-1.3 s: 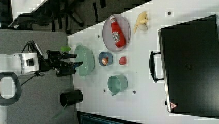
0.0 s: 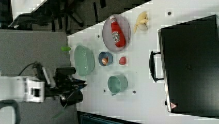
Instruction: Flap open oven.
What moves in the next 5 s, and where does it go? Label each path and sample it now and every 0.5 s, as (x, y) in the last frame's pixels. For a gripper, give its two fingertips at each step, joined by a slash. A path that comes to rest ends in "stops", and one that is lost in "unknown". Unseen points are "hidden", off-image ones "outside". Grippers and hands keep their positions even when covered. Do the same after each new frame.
oven door with black handle: (162, 66) (162, 66) (162, 66) (162, 66) (161, 66) (161, 66) (159, 66) (157, 65) (155, 65) stops
black robot gripper: (86, 82)/(87, 85) (111, 81)/(113, 84) (132, 78)/(134, 81) (151, 73)/(151, 75) (155, 71)/(155, 73) (158, 69)/(158, 71) (156, 67)/(156, 68) (152, 67)/(152, 68) (148, 67)/(147, 68) (140, 65)/(139, 66) (123, 63)/(123, 65)

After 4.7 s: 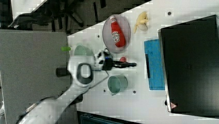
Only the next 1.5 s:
black robot gripper: (136, 64)/(136, 65) (112, 63)/(113, 65) (94, 66)/(96, 69) (87, 75)/(88, 78)

